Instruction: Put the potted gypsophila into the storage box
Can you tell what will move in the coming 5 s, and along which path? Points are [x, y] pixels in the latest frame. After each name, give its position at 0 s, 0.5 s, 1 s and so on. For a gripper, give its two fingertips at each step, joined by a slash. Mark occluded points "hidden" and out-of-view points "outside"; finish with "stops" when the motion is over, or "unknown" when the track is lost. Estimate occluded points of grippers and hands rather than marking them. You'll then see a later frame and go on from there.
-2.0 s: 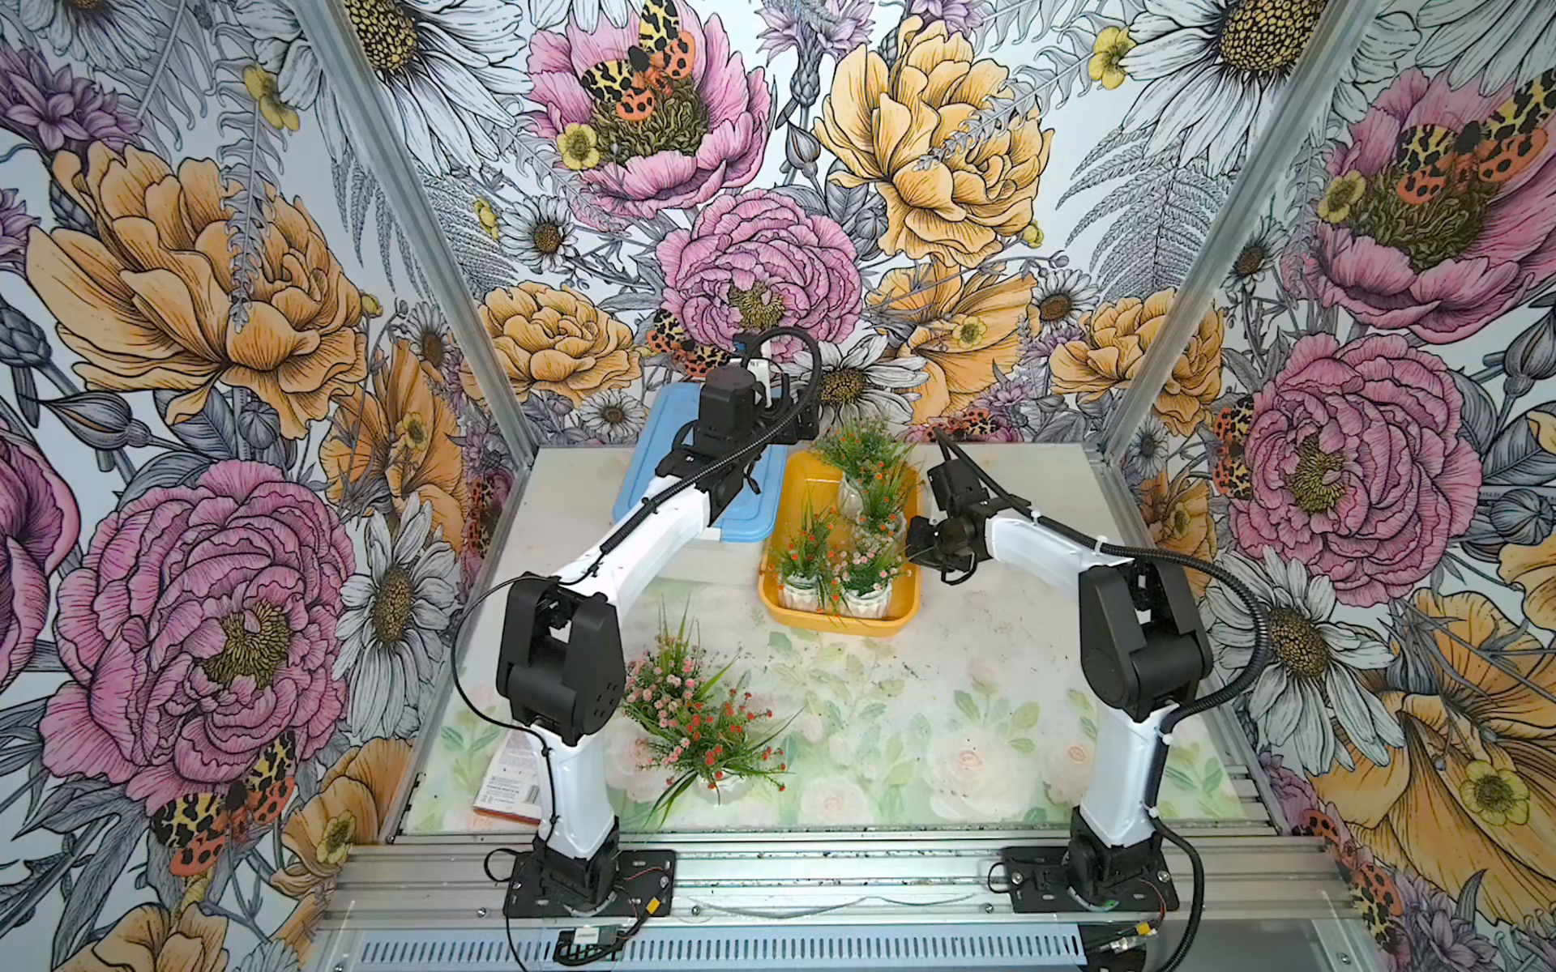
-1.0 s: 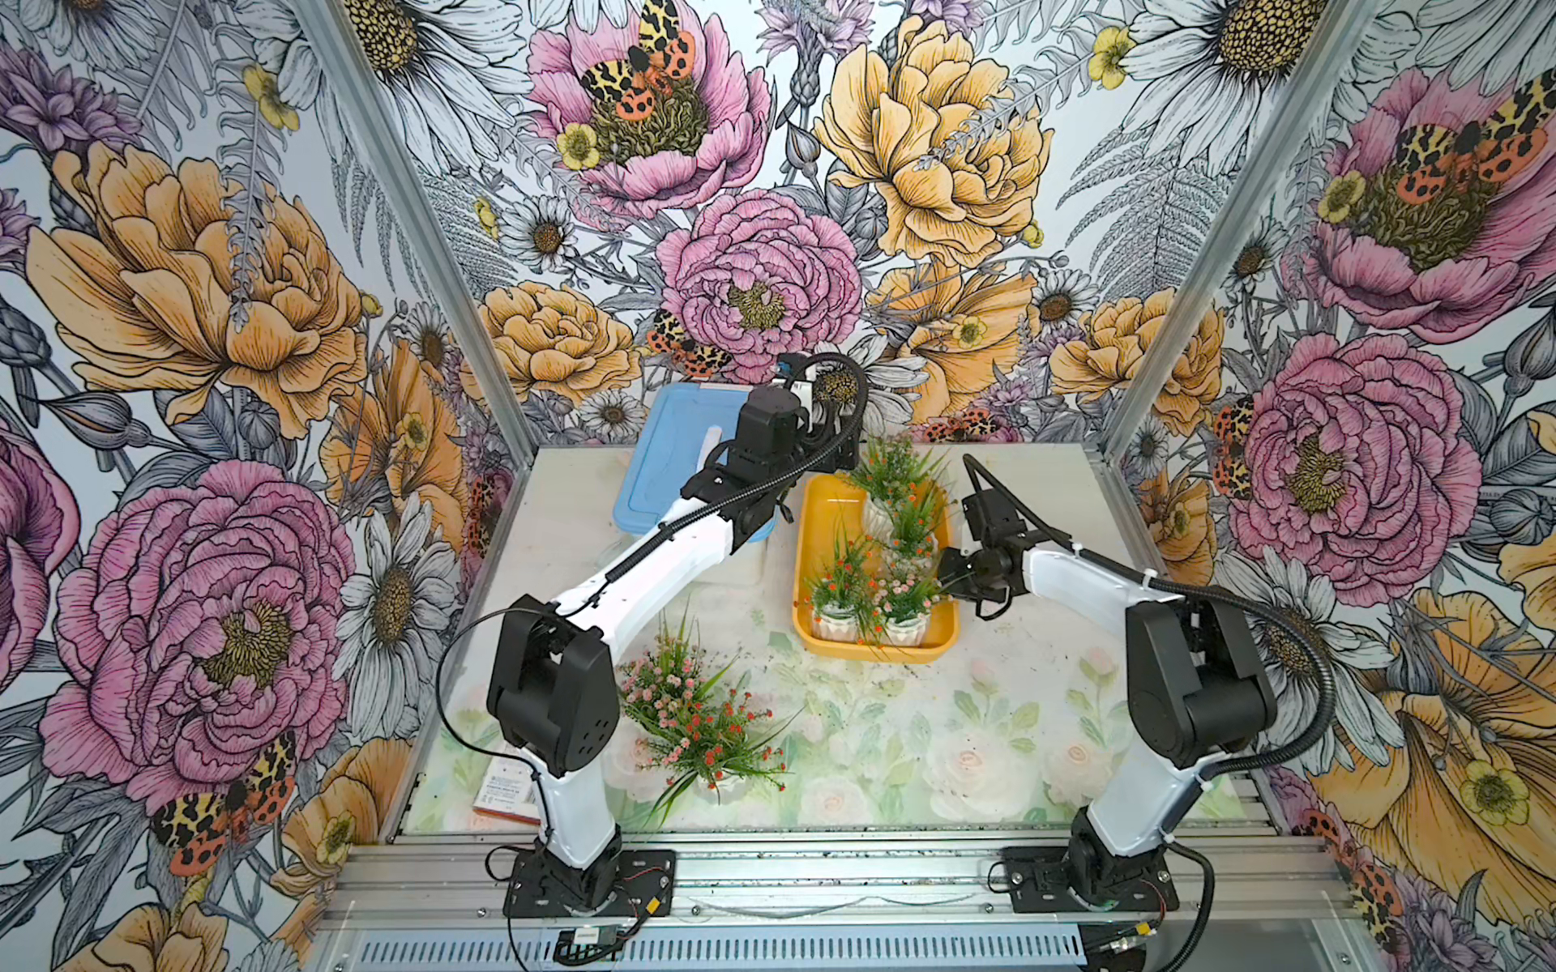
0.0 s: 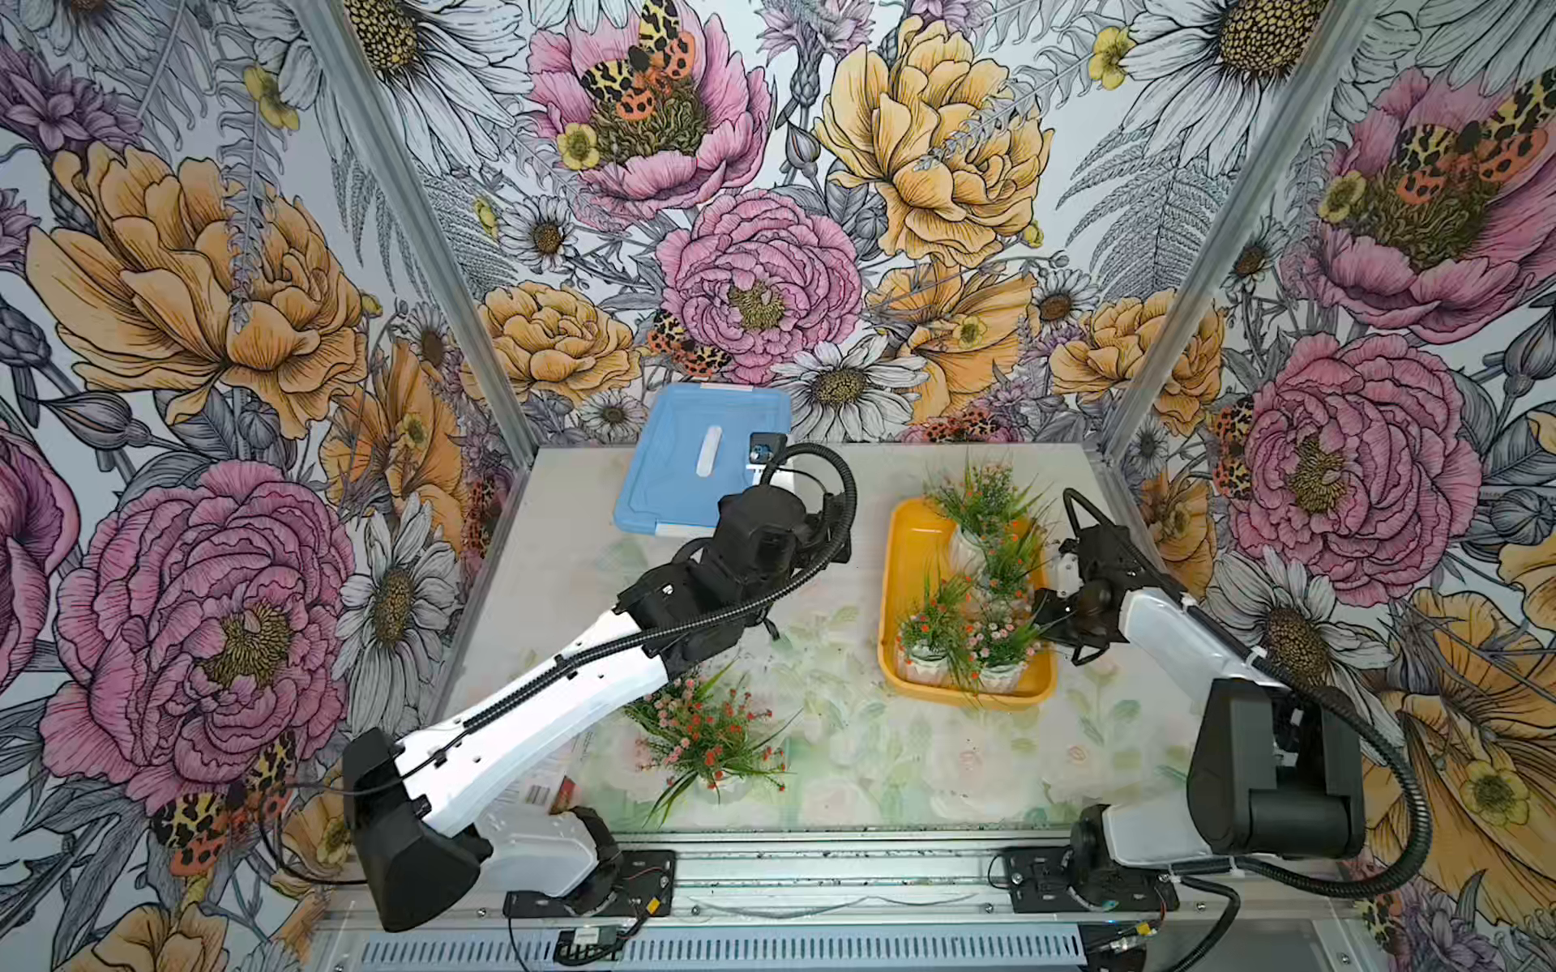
red-flowered potted plant: [710, 736] [710, 736] [710, 736] [710, 736] [710, 736] [710, 736] [710, 738] [712, 737] [757, 680] [825, 596] [893, 511]
robot's left gripper: [768, 494]/[843, 498] [646, 594]/[719, 568] [569, 652]/[633, 603] [574, 650]/[643, 607] [587, 652]/[658, 634] [641, 676]/[704, 686] [657, 700]/[715, 718] [655, 704]/[713, 721] [658, 687]/[718, 706] [685, 604]/[752, 623] [758, 517]/[825, 531]
robot's right gripper: [1039, 626]/[1043, 628] [1042, 554]/[1066, 560] [888, 587]/[911, 579] [793, 686]/[811, 671] [730, 712]/[751, 694] [722, 725]/[739, 711] [722, 725]/[736, 714] [736, 723]/[743, 718] [749, 713]/[754, 710] [836, 590]/[841, 589] [917, 517]/[921, 516]

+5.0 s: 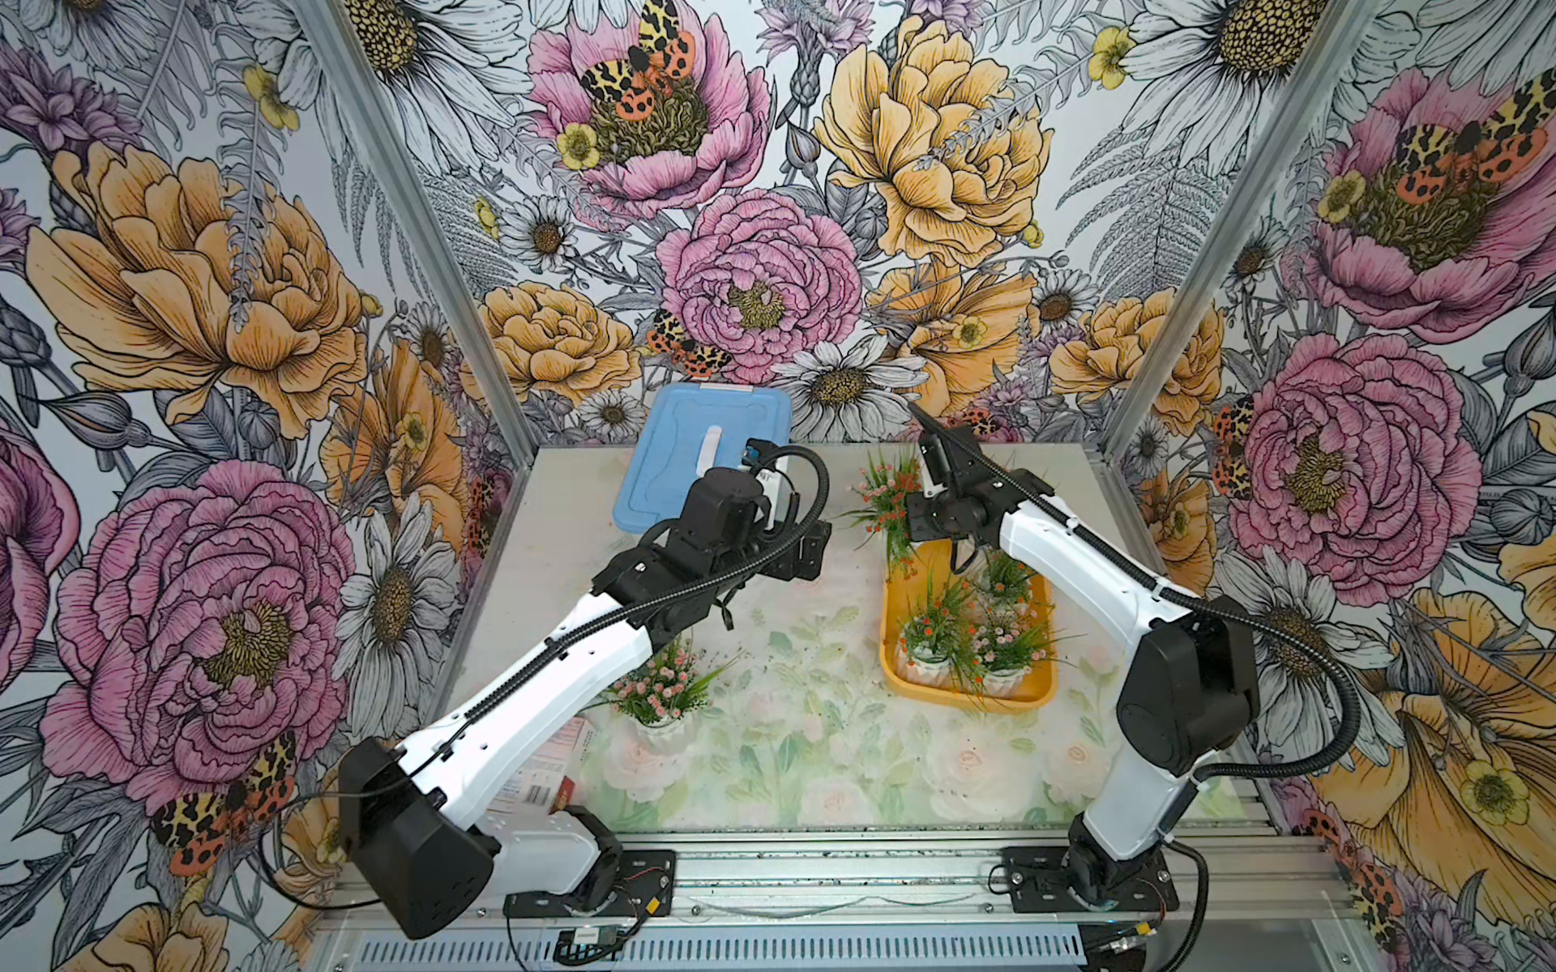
red-flowered potted plant: [897, 505] [921, 535] [919, 552] [918, 565] stops
robot's left gripper: [762, 514]/[828, 529] [796, 486]/[858, 506] [794, 485]/[856, 504] [795, 489]/[857, 508] [787, 491]/[850, 505] [757, 505]/[825, 512] [654, 560]/[727, 556] [581, 623]/[655, 615] [558, 645]/[629, 636] stops
robot's right gripper: [921, 516]/[926, 515] [949, 551]/[953, 551] [951, 563]/[956, 563] [945, 581]/[950, 580] [924, 558]/[950, 553] [923, 518]/[952, 515] [871, 517]/[907, 515] [764, 595]/[803, 584] [697, 667]/[729, 651] [674, 679]/[698, 665] [673, 684]/[692, 673]

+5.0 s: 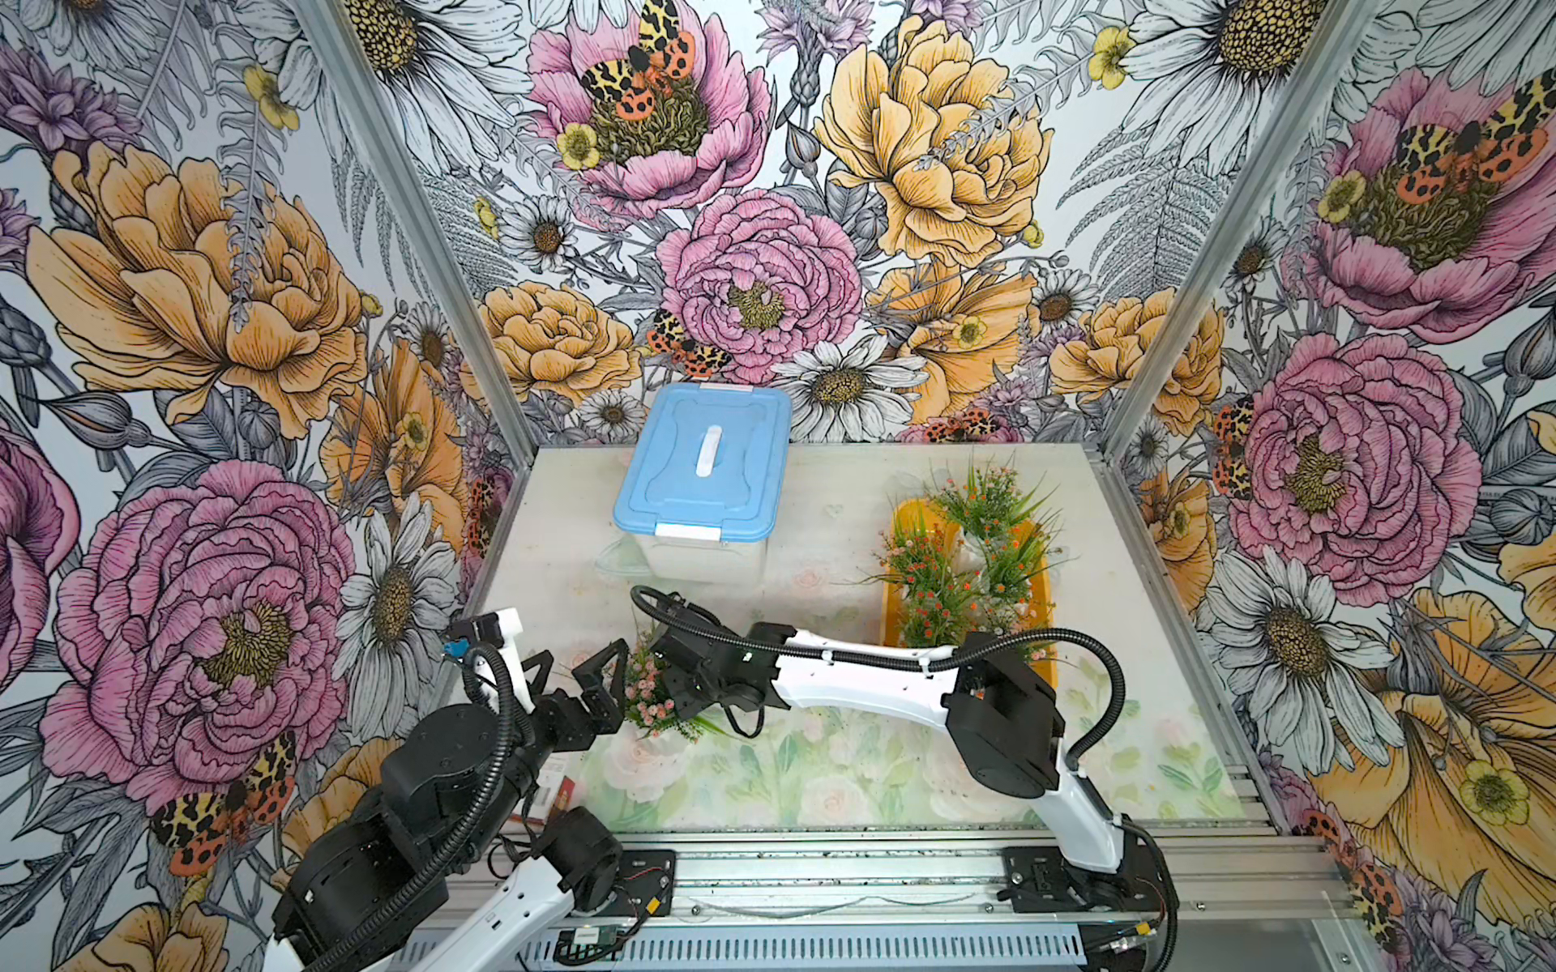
pink-flowered potted plant: [659, 690] [661, 688] [686, 629] [786, 541] [865, 485] [898, 472] [922, 478] [926, 498] [924, 508] stops
robot's left gripper: [554, 654]/[626, 644] [557, 652]/[630, 642] [575, 629]/[649, 621] [651, 555]/[724, 555] [728, 484]/[796, 489] [749, 458]/[814, 463] [763, 443]/[824, 447] [769, 440]/[829, 445] [771, 442]/[830, 447] [772, 463]/[831, 468] [753, 480]/[815, 486]
robot's right gripper: [673, 684]/[692, 673] [680, 678]/[687, 675] [717, 621]/[722, 618] [810, 542]/[815, 540] [892, 489]/[897, 488] [925, 480]/[930, 480] [944, 493]/[949, 493] [954, 519]/[958, 520] [952, 525]/[957, 526] [944, 521]/[960, 523] [945, 501]/[972, 508]

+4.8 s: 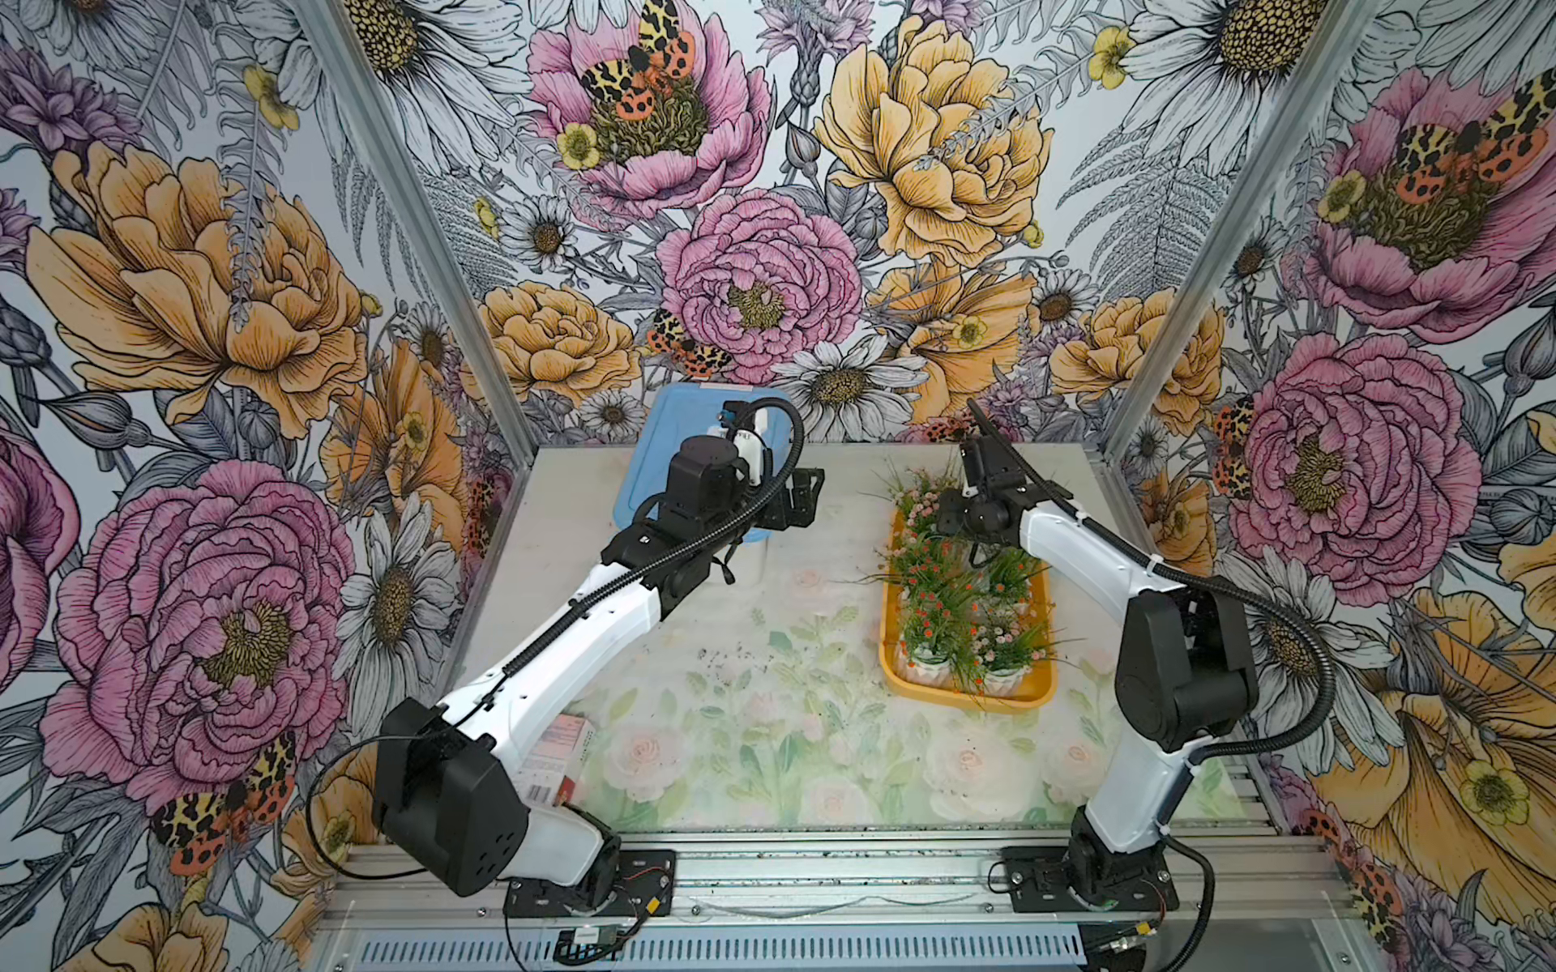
yellow storage tray: [968, 600] [968, 600] [968, 600] [968, 600] [968, 600] [962, 600] [930, 603] [923, 604] stops
red-flowered potted plant: [924, 576] [924, 576] [924, 576] [924, 576] [924, 576] [920, 576] [888, 584] [880, 586] stops
pink-flowered potted plant: [929, 513] [931, 513] [931, 513] [931, 513] [931, 513] [928, 513] [886, 516] [876, 518] stops
potted plant with orange buds: [929, 637] [929, 637] [929, 637] [929, 637] [929, 637] [925, 638] [901, 647] [895, 649] stops
pink-flowered potted plant: [1002, 649] [1002, 649] [1002, 649] [1002, 649] [1002, 649] [998, 649] [976, 646] [970, 646] stops
bushy green potted plant: [994, 513] [994, 513] [994, 513] [994, 513] [994, 513] [989, 513] [946, 508] [934, 508] stops
small green potted plant: [1004, 576] [1004, 576] [1004, 576] [1004, 576] [1004, 576] [1001, 576] [961, 573] [951, 573] stops
robot's left gripper: [761, 470]/[822, 475] [740, 511]/[804, 519] [688, 540]/[753, 541] [612, 541]/[676, 524] [557, 558]/[616, 524] [559, 558]/[617, 524] [552, 559]/[609, 524] [551, 559]/[608, 524] [548, 557]/[607, 523] [549, 559]/[607, 524] [566, 558]/[623, 527]
robot's right gripper: [944, 516]/[965, 520] [940, 494]/[983, 504] [977, 531]/[1040, 552] [1073, 540]/[1133, 581] [1083, 590]/[1140, 630] [1055, 583]/[1109, 619] [985, 557]/[1035, 591] [978, 565]/[1031, 594] [1010, 571]/[1064, 601] [1009, 592]/[1062, 621] [989, 645]/[1046, 670]

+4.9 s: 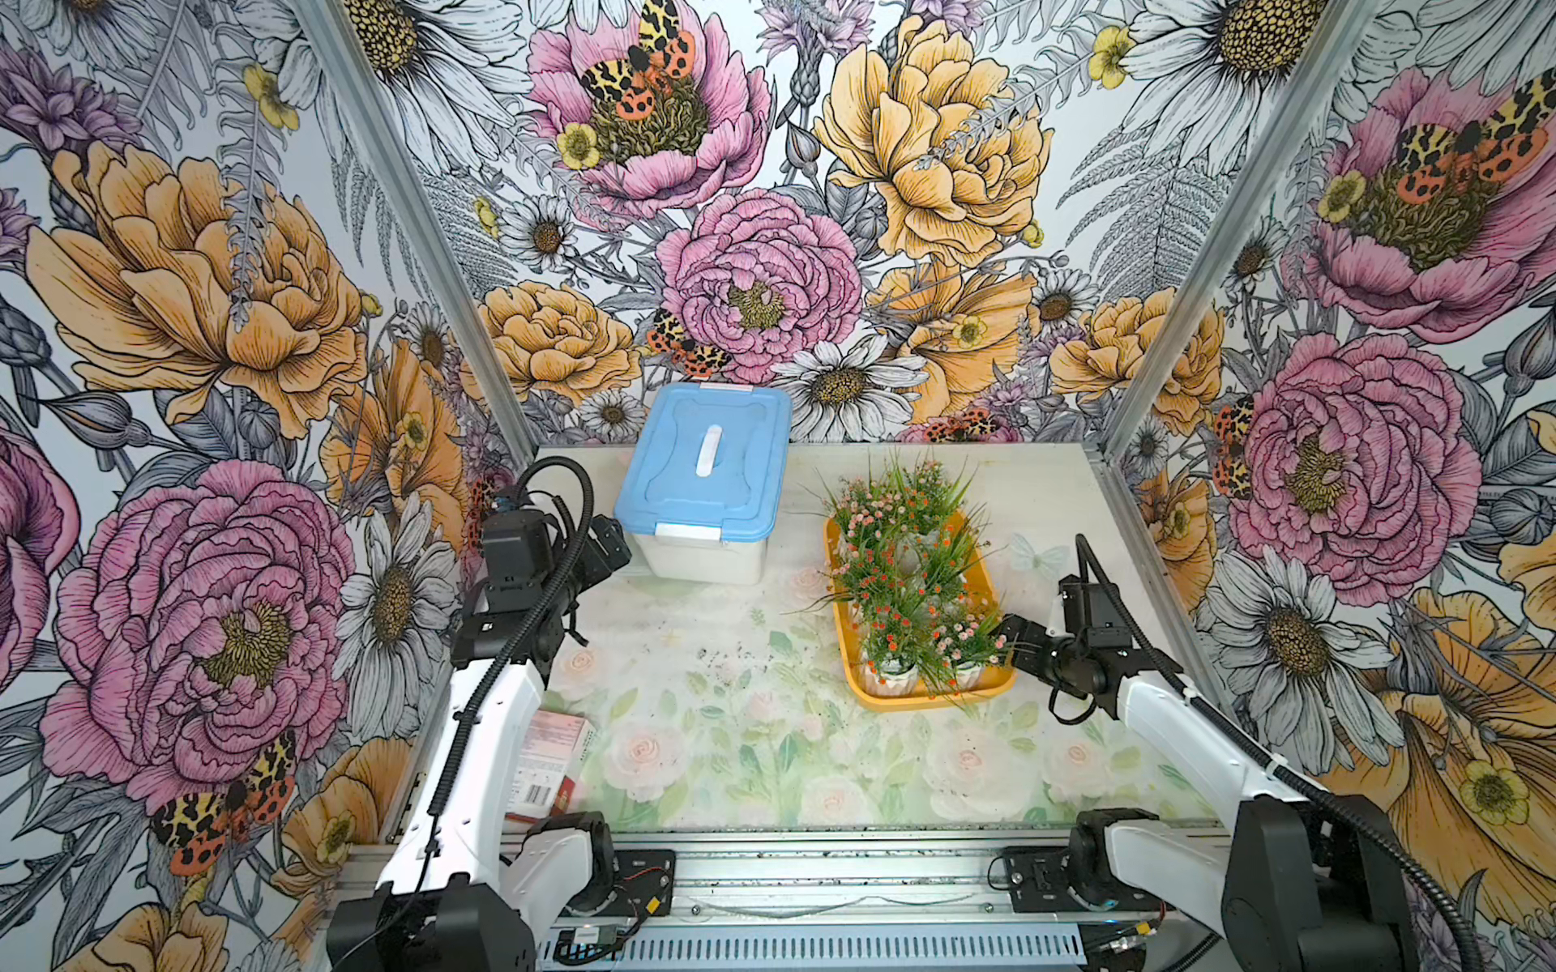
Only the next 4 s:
yellow storage tray: [917, 605] [903, 616] [892, 629] [888, 643] stops
potted plant with orange buds: [890, 651] [868, 654] [848, 659] [840, 667] stops
pink-flowered potted plant: [965, 646] [941, 650] [918, 657] [911, 667] stops
bushy green potted plant: [924, 508] [932, 519] [940, 532] [947, 546] stops
small green potted plant: [943, 573] [938, 583] [933, 594] stops
robot's left gripper: [562, 558]/[618, 526] [575, 556]/[632, 527] [581, 553]/[638, 526] [579, 550]/[637, 525] [578, 550]/[636, 525] [566, 552]/[624, 522] [557, 567]/[618, 549] [577, 589]/[637, 576] [573, 573]/[635, 560]
robot's right gripper: [990, 639]/[1045, 664] [959, 682]/[1021, 700] [910, 711]/[973, 714] [888, 720]/[950, 719] [957, 669]/[1017, 685] [1046, 578]/[1112, 613] [1076, 575]/[1142, 605] [1063, 586]/[1126, 612] [1024, 566]/[1087, 579]

